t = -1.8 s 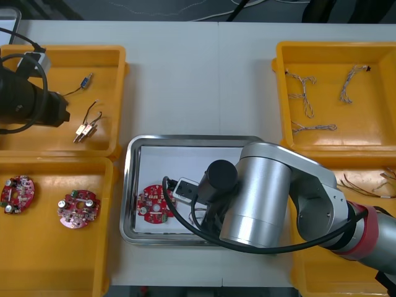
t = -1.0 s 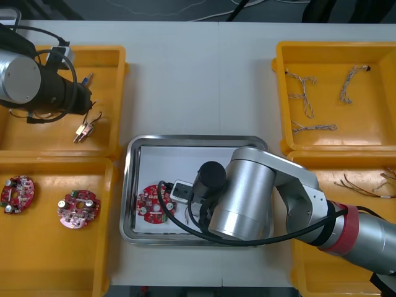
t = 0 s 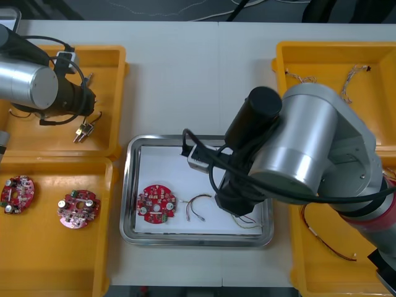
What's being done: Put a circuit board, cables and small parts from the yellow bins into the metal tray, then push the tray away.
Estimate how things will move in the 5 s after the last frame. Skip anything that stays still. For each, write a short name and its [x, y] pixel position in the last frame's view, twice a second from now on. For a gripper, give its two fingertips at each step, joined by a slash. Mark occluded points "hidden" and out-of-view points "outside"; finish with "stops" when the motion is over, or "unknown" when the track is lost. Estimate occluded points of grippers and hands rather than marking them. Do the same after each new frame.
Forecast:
white twisted cable: hidden hidden [314, 127] [314, 127] [314, 127] [314, 127] [314, 127] [314, 127] [314, 127] [313, 126] [313, 117]
robot's left gripper: [91, 107]/[75, 105] [89, 113]/[73, 112] [97, 118]/[83, 117] [98, 118]/[84, 117] [97, 120]/[82, 119] [93, 118]/[78, 117] [92, 112]/[77, 111] [91, 114]/[76, 113] stops
robot's right gripper: [225, 199]/[234, 179] [251, 157]/[264, 141] [291, 131]/[308, 122] [317, 122]/[337, 119] [331, 127]/[350, 122] [330, 126]/[345, 117] [326, 127]/[338, 117] [329, 128]/[342, 118] [324, 134]/[337, 124] [325, 133]/[328, 130] [326, 126]/[326, 126]

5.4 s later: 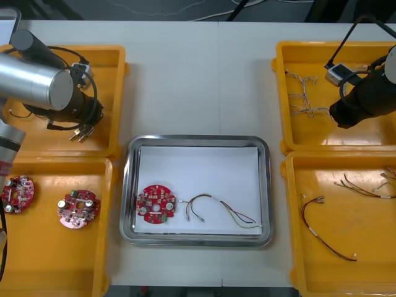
white twisted cable: [312, 111] [325, 106] [337, 103] [335, 110] stops
white twisted cable: [303, 92] [307, 92] [311, 92] stops
small metal solenoid with wire: [82, 127] [82, 127] [82, 127] [83, 127] [83, 129] [73, 126] [63, 122] stops
robot's left gripper: [96, 117]/[82, 115] [96, 116]/[82, 114] [96, 120]/[82, 118] [90, 120]/[87, 120] [88, 121]/[88, 121] [81, 120]/[81, 120] [63, 111]/[63, 111] [62, 113]/[61, 113] [72, 115]/[56, 113] [68, 119]/[52, 115] [68, 124]/[54, 117]
robot's right gripper: [335, 118]/[335, 117] [360, 114]/[360, 114] [366, 113]/[375, 111] [360, 116]/[376, 111] [353, 122]/[366, 113] [337, 117]/[350, 107] [338, 117]/[350, 107] [339, 120]/[350, 110] [333, 123]/[344, 113] [335, 116]/[335, 116] [336, 117]/[336, 117]

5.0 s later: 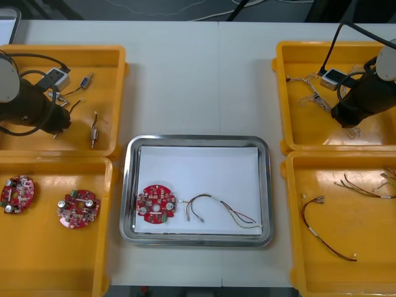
white twisted cable: [335, 113] [342, 109] [355, 103] [364, 93] [363, 85] [346, 91] [330, 96] [330, 106] [330, 114] stops
small metal solenoid with wire: [65, 124] [65, 124] [65, 124] [64, 124] [64, 124] [62, 123] [66, 121] [83, 118] [100, 120] [116, 138] [132, 151]
robot's left gripper: [68, 125]/[54, 118] [68, 128]/[54, 121] [66, 124]/[53, 118] [69, 129]/[56, 122] [68, 128]/[63, 125] [66, 133]/[62, 130] [59, 128]/[55, 125] [82, 118]/[76, 117] [111, 137]/[105, 137] [123, 155]/[116, 154] [143, 156]/[137, 155]
robot's right gripper: [337, 117]/[337, 117] [342, 111]/[342, 111] [355, 106]/[356, 106] [367, 95]/[367, 94] [368, 87]/[368, 87] [346, 95]/[346, 95] [329, 97]/[329, 97] [329, 112]/[329, 112] [330, 116]/[331, 116] stops

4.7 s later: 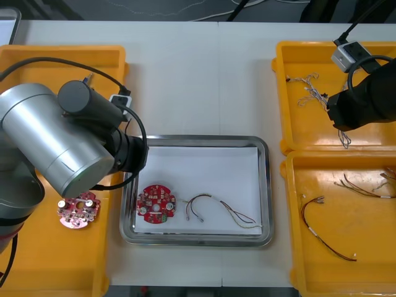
white twisted cable: [330, 114] [330, 114] [330, 114] [330, 114] [330, 114] [330, 114] [330, 114] [330, 114] [330, 114] [330, 114] [322, 119]
small metal solenoid with wire: [123, 145] [138, 155] hidden hidden hidden hidden hidden hidden [153, 163] stops
robot's left gripper: [132, 156]/[126, 155] [146, 156]/[140, 155] [153, 163]/[148, 161] [153, 167]/[148, 166] [155, 167]/[150, 166] [156, 168]/[151, 167] [162, 169]/[146, 165] [163, 170]/[144, 166] [151, 160]/[130, 157] [123, 130]/[101, 131] [96, 123]/[73, 127]

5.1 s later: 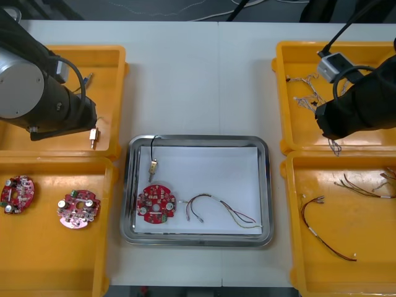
white twisted cable: [319, 121] [289, 139] [260, 147] [235, 153] [229, 158] [226, 166] stops
small metal solenoid with wire: [94, 132] [94, 132] [94, 132] [94, 132] [94, 132] [94, 132] hidden hidden hidden [82, 126] [69, 123]
robot's left gripper: [92, 125]/[70, 130] [87, 121]/[66, 126] [93, 120]/[73, 123] [103, 120]/[83, 119] [103, 123]/[84, 123] [100, 135]/[82, 136] [102, 137]/[84, 138] [100, 140]/[89, 141] [98, 140]/[93, 140] [87, 134]/[81, 134] [72, 129]/[66, 129]
robot's right gripper: [319, 126]/[319, 125] [286, 142]/[287, 142] [259, 150]/[259, 149] [236, 156]/[236, 155] [227, 159]/[227, 159] [226, 168]/[226, 168] [224, 175]/[225, 159] [232, 162]/[234, 146] [253, 150]/[258, 131] [267, 122]/[276, 105] [280, 106]/[296, 95]

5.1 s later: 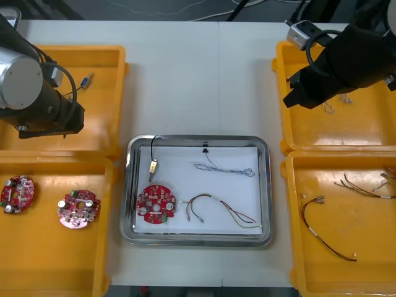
small metal solenoid with wire: [66, 122] [85, 119] [104, 117] [121, 136] [139, 155] [156, 162] hidden hidden hidden hidden hidden
robot's left gripper: [71, 129]/[65, 130] [88, 124]/[82, 124] [107, 130]/[101, 130] [124, 153]/[118, 153] [140, 167]/[134, 166] [159, 172]/[153, 171] [168, 174]/[163, 173] [168, 174]/[163, 173] [169, 173]/[164, 171] [173, 174]/[161, 171] [177, 175]/[158, 172]
robot's right gripper: [286, 105]/[303, 96] [322, 117]/[343, 112] [364, 136]/[387, 134] [382, 158]/outside [383, 164]/outside [384, 168]/outside stops

